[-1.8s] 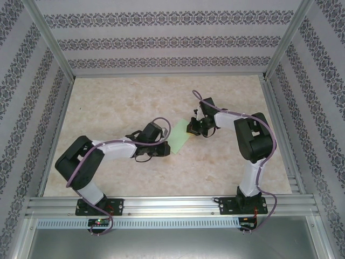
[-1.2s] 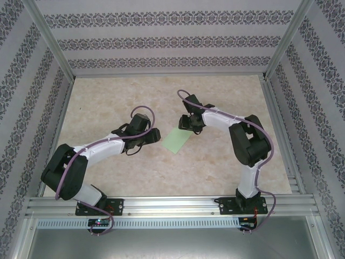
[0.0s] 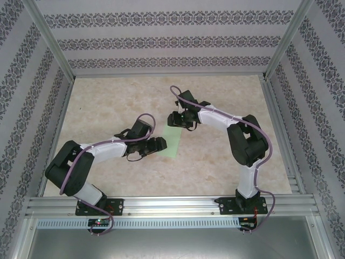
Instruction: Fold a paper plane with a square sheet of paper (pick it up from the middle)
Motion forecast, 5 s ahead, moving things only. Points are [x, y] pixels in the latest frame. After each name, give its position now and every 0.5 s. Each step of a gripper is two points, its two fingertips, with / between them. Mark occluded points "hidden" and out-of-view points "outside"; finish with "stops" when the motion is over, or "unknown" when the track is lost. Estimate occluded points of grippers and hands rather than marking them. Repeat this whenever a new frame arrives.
robot's left gripper: [154, 152]/[165, 147] [156, 153]/[167, 148] [160, 152]/[170, 148] [167, 147]/[174, 143] [169, 146]/[172, 145] [169, 145]/[169, 145] [169, 145]/[169, 145] [170, 145]/[170, 145] [172, 145]/[172, 145] [172, 149]/[173, 149] [173, 148]/[173, 148]
robot's right gripper: [170, 124]/[177, 125] [171, 129]/[178, 130] [172, 129]/[178, 131] [172, 129]/[178, 131] [174, 130]/[179, 132] [173, 138]/[177, 139] [171, 143]/[173, 143] [171, 142]/[172, 142] [176, 143]/[176, 143] stops

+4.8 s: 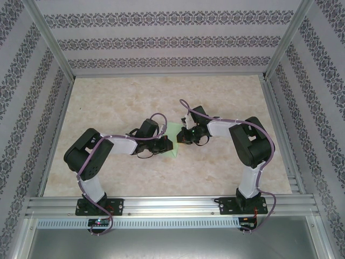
robot's left gripper: [173, 148]/[173, 148] [173, 149]/[173, 149] [173, 149]/[173, 149] [173, 150]/[173, 149] [173, 150]/[173, 150] [173, 150]/[173, 150] [171, 143]/[171, 143] [170, 145]/[170, 145] [172, 139]/[172, 139] [169, 140]/[169, 140] [162, 136]/[164, 135]

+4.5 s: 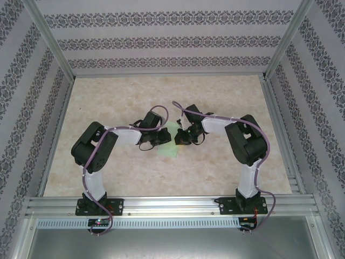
robot's left gripper: [169, 140]/[169, 140] [163, 136]/[164, 136] [166, 135]/[167, 134] [166, 140]/[167, 140] [167, 140]/[167, 140] [167, 140]/[167, 140] [167, 140]/[167, 140] [167, 140]/[168, 140] [168, 140]/[168, 140] [169, 142]/[169, 142] [172, 146]/[172, 146]
robot's right gripper: [176, 145]/[177, 145] [176, 145]/[177, 145] [176, 145]/[177, 145] [176, 144]/[177, 144] [171, 145]/[172, 145] [169, 151]/[171, 151] [172, 155]/[173, 155] stops

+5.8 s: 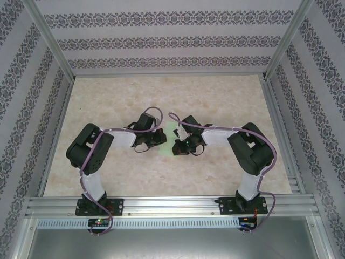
robot's left gripper: [165, 140]/[165, 140] [157, 130]/[157, 130] [168, 138]/[168, 138] [168, 142]/[168, 141] [168, 142]/[168, 142] [168, 142]/[168, 141] [167, 137]/[171, 135] [161, 143]/[167, 140] [163, 144]/[169, 141] [168, 144]/[174, 141] [173, 142]/[175, 141]
robot's right gripper: [174, 156]/[174, 156] [174, 155]/[174, 155] [174, 156]/[175, 156] [173, 153]/[174, 153] [170, 150]/[171, 150] [178, 160]/[179, 160] [182, 138]/[188, 139] [177, 137]/[182, 139] [176, 141]/[178, 141] [179, 141]/[180, 141] [179, 139]/[182, 141]

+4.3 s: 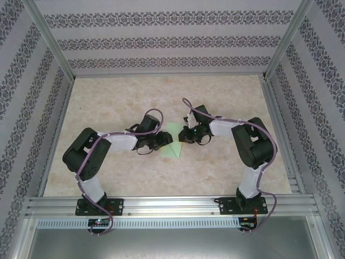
light green paper sheet: [172, 140] [172, 140] [171, 136] [162, 119] [154, 114] [159, 124] [162, 133] [164, 132] [165, 132] stops
robot's left gripper: [165, 145]/[171, 142] [172, 142]/[176, 140] [174, 140]/[174, 140] [161, 115]/[161, 115] [159, 122]/[159, 122] [164, 132]/[164, 132] [166, 131]/[176, 136] [148, 130]/[161, 129] [147, 138]/[157, 135] [148, 136]/[157, 133] [152, 137]/[159, 134]
robot's right gripper: [178, 141]/[179, 141] [179, 140]/[180, 140] [183, 128]/[193, 132] [194, 119]/[209, 124] [209, 116]/[223, 125] [215, 116]/[228, 126] [214, 117]/[227, 127] [184, 126]/[196, 133] [166, 136]/[175, 141] [163, 139]/[170, 144] [167, 144]/[167, 144]

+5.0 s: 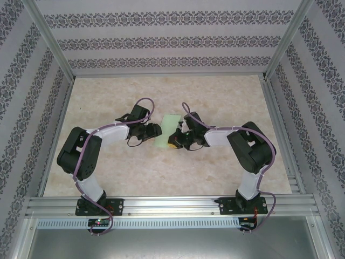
robot's left gripper: [152, 136]/[160, 134] [164, 134]/[168, 133] [165, 138]/[168, 137] [165, 139]/[168, 137] [164, 135]/[167, 134] [163, 134]/[164, 134] stops
robot's right gripper: [167, 144]/[167, 144] [176, 149]/[176, 149] [175, 147]/[177, 148] [176, 147]/[177, 148] [172, 144]/[172, 144] [168, 141]/[169, 141] [166, 140]/[166, 141] stops

